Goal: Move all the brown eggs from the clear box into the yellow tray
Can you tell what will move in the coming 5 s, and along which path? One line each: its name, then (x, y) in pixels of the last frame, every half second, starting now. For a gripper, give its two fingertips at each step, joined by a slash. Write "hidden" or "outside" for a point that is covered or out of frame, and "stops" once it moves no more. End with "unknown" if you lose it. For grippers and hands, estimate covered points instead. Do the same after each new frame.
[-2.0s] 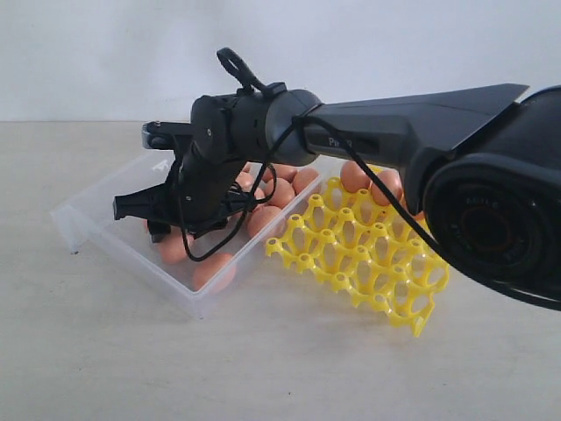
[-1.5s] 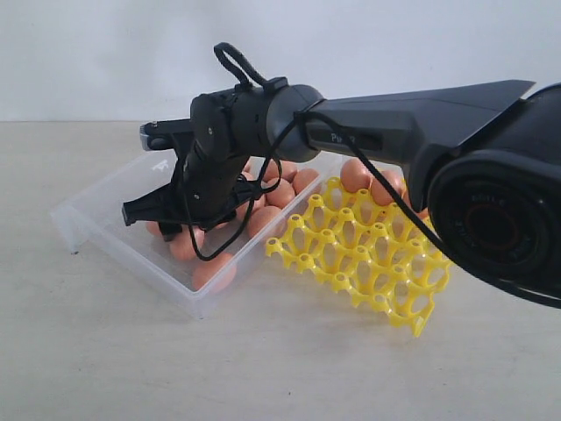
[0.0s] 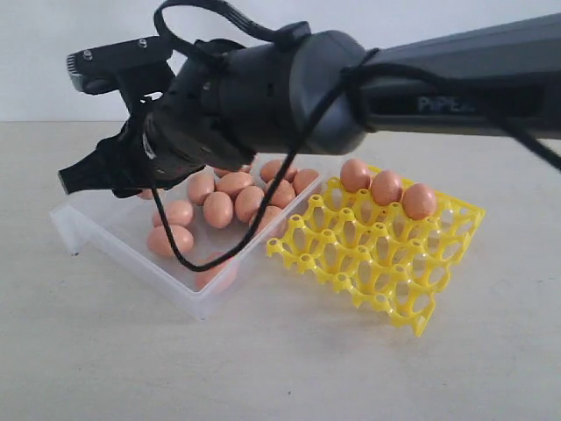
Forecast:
brown egg: (151, 185) hidden (475, 86) (470, 155) (464, 184) (462, 196) (460, 200) (457, 210) (455, 217) stops
brown egg: (173, 215) (188, 236) (204, 233) stops
brown egg: (170, 240) (168, 262) (169, 257) stops
robot's right gripper: (121, 172)/(164, 157) outside (485, 69)/(498, 83) (449, 145)/(465, 144) (443, 192)/(462, 190) (445, 186)/(466, 186) (443, 191)/(464, 191) (441, 191)/(465, 191) (439, 60)/(439, 60) (385, 47)/(385, 47) (176, 195)/(200, 174)

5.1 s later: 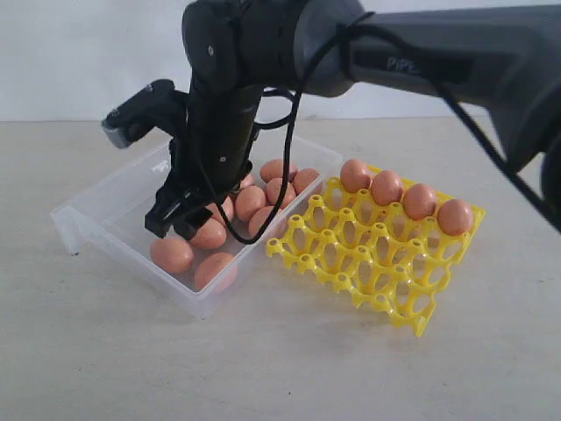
brown egg: (204, 232) (204, 232) (208, 237) (213, 232) (205, 201) (206, 165) (414, 72) (387, 110) (362, 162) (334, 159) (331, 173)
brown egg: (172, 254) (170, 256) (167, 259) (174, 257) (187, 255) (195, 255) stops
brown egg: (218, 210) (218, 210) hidden hidden (215, 215) (204, 227) stops
robot's right gripper: (182, 232)/(213, 198) (191, 236)/(210, 198) (194, 256)/(211, 218) (201, 257)/(215, 227) (183, 201)/(209, 173) (157, 194)/(193, 173) (379, 72)/(426, 69) (353, 118)/(374, 117) (344, 155)/(365, 152) (319, 158)/(344, 147) (314, 173)/(337, 161)

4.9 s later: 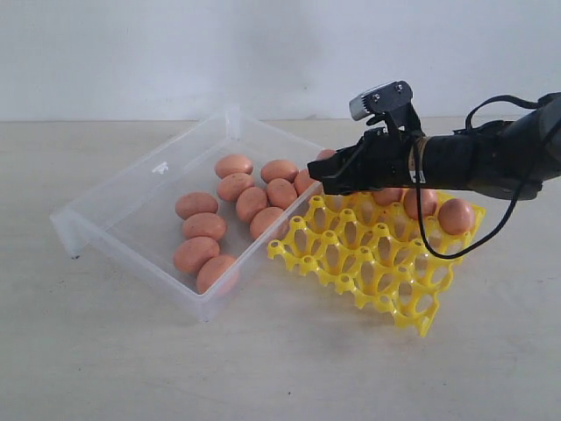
brown egg: (330, 169) (337, 187) (341, 194) stops
brown egg: (217, 275) (217, 275) (217, 275) (217, 275) (217, 275) (217, 275) (217, 275) (217, 275) (218, 274) (222, 274) (227, 266)
robot's right gripper: (311, 169)/(335, 158) (315, 179)/(338, 165) (313, 178)/(336, 163) (296, 122)/(320, 108) (271, 122)/(278, 119) (123, 189)/(123, 188) (256, 189)/(256, 189) (229, 233)/(234, 218) (187, 245)/(186, 201) (189, 270)/(187, 227) (185, 265)/(197, 233)

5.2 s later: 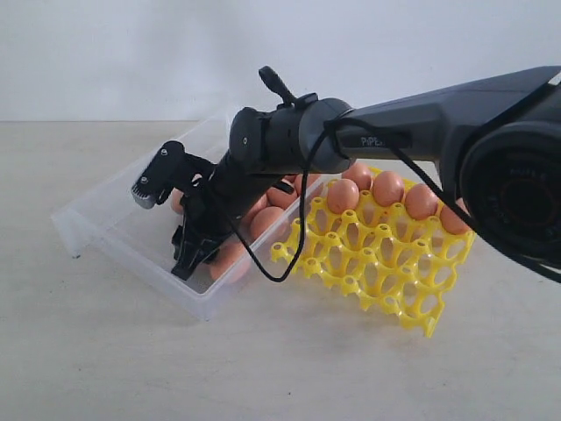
brown egg: hidden hidden hidden hidden (357, 134) (384, 143) (391, 172) (376, 192) (375, 189) (373, 188) (373, 196)
brown egg: (188, 201) (190, 209) (193, 218) (195, 225) stops
robot's right gripper: (181, 260)/(198, 230) (147, 176)/(183, 161) (223, 163)/(268, 154) (341, 29)/(389, 40) (328, 118)/(351, 124) (346, 125)/(374, 125) (381, 170)/(413, 155) (356, 199)/(382, 183) (359, 190)/(385, 175) (355, 193)/(381, 180) (355, 193)/(381, 180)

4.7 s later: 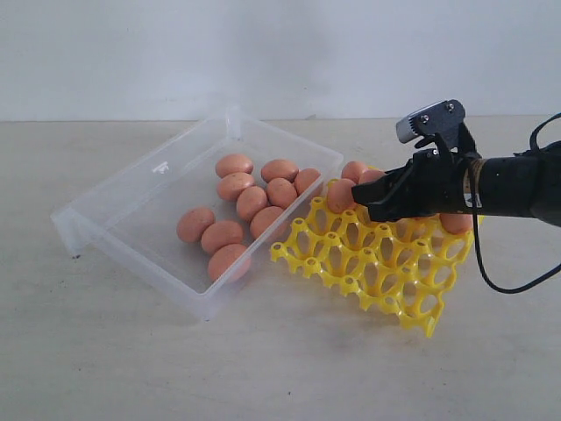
brown egg: (373, 189) (372, 200) (373, 207) stops
brown egg: (195, 225) (195, 225) (195, 225) (195, 225) (195, 225) (195, 225) (195, 225) (194, 225) (187, 225) (187, 231) (191, 241)
robot's right gripper: (355, 194)/(381, 180) (355, 193)/(381, 180) (351, 197)/(384, 179) (352, 124)/(382, 111) (297, 63)/(297, 63) (373, 133)/(373, 133) (289, 203)/(289, 203) (235, 238)/(230, 211) (196, 231)/(198, 194) (203, 251)/(208, 216) (203, 240)/(218, 208)

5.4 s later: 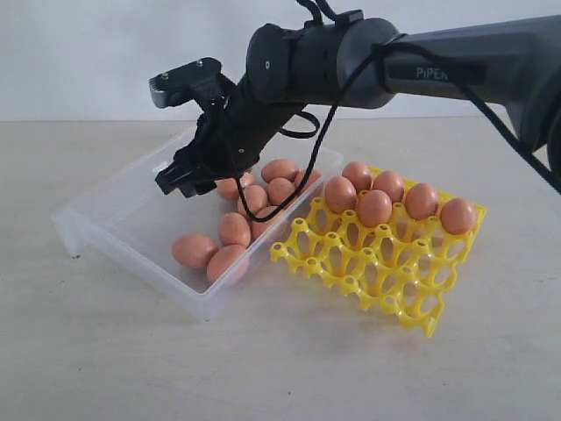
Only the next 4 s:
brown egg: (234, 231) (236, 231) (237, 231) (226, 210) (212, 184) (215, 159) (285, 140) (355, 121) hidden
robot's right gripper: (182, 192)/(214, 174) (220, 221)/(253, 205) (219, 234)/(251, 221) (218, 231)/(250, 218) (198, 179)/(232, 169) (158, 126)/(196, 118) outside (286, 95)/(326, 87) (407, 178)/(447, 164)

